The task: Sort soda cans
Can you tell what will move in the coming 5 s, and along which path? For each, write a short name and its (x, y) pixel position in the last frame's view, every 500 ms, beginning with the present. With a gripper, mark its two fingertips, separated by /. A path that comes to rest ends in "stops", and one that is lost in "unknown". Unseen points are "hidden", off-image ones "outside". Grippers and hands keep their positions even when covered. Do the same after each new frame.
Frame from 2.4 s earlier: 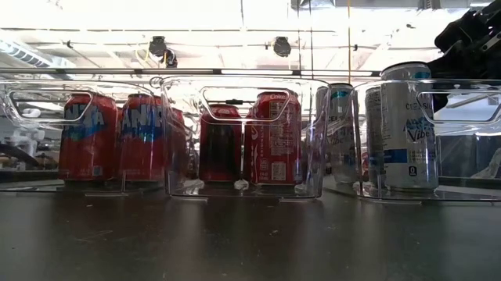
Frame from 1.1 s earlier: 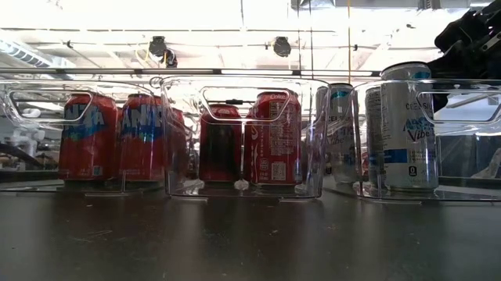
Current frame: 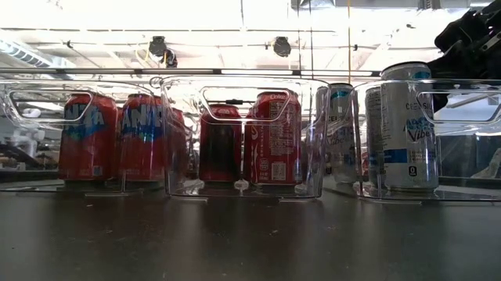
robot's left gripper: outside outside (217, 57)/(233, 26) (214, 114)/(232, 99) (213, 132)/(232, 125) (211, 132)/(235, 122) (212, 106)/(236, 93) (185, 39)/(181, 9) outside outside outside

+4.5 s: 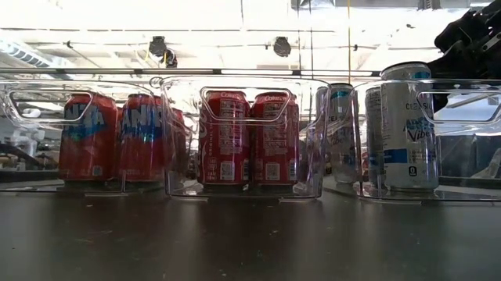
white Celsius Arctic Vibe can: hidden hidden hidden hidden hidden (274, 11) (357, 33) (290, 85) (311, 88) (339, 101) (350, 105)
robot's left gripper: outside outside outside outside outside outside outside (245, 41)/outside (269, 40)/outside (288, 33)/outside (294, 24)/outside

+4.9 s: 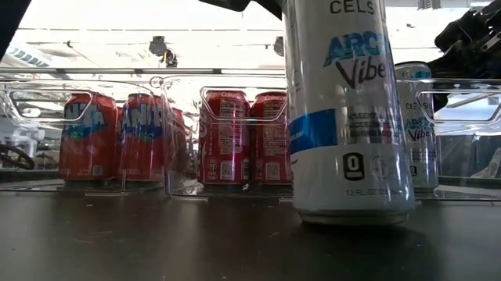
white Celsius Arctic Vibe can: (347, 105) (363, 105) (360, 108) stops
robot's left gripper: (293, 25)/outside (316, 2)/outside (290, 10)/outside outside outside (196, 23)/(210, 15) (196, 57)/(189, 41) (163, 70)/(148, 49) (147, 93)/(128, 77) (147, 92)/(129, 75) (148, 90)/(129, 73)
robot's right gripper: (403, 75)/(403, 75) (403, 75)/(403, 75) (403, 75)/(403, 75) (403, 75)/(403, 75) (403, 75)/(403, 75) (403, 75)/(403, 75) (403, 75)/(402, 75) (400, 67)/(400, 67) (394, 74)/(394, 74) (394, 76)/(394, 77) (390, 75)/(389, 76)

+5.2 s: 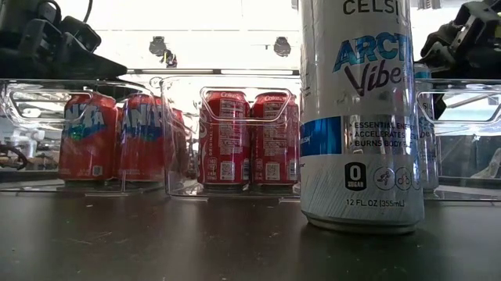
robot's right gripper: (389, 76)/(388, 76) (388, 78)/(387, 78) (388, 79)/(388, 79) (393, 23)/(393, 23) outside outside outside outside outside outside outside

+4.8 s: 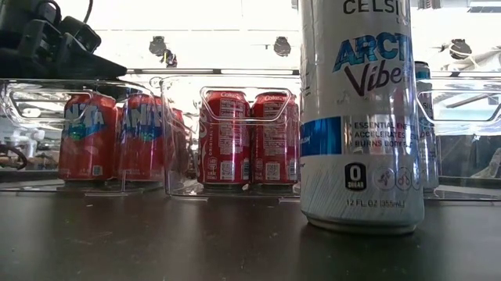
white Celsius Arctic Vibe can: (360, 108) (360, 108) (360, 108) (360, 108) (360, 108) (360, 108) (360, 107) (358, 106) (359, 89) (352, 33) (349, 17)
robot's right gripper: outside outside outside outside outside outside outside/(325, 40) outside/(334, 37) outside/(343, 18) outside outside

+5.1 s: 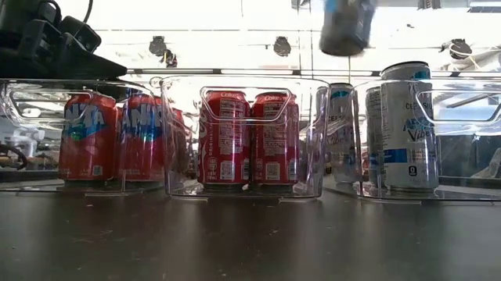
white Celsius Arctic Vibe can: (348, 14) (362, 48) (361, 84) (360, 105) (362, 118) (365, 128) stops
robot's right gripper: outside outside/(361, 21) (354, 39)/(357, 57) (353, 69)/(357, 84) (347, 66)/(353, 85) (346, 65)/(352, 85) (336, 32)/(338, 57) outside/(354, 20) outside/(375, 30) (410, 32)/(390, 56) (435, 44)/(405, 68)

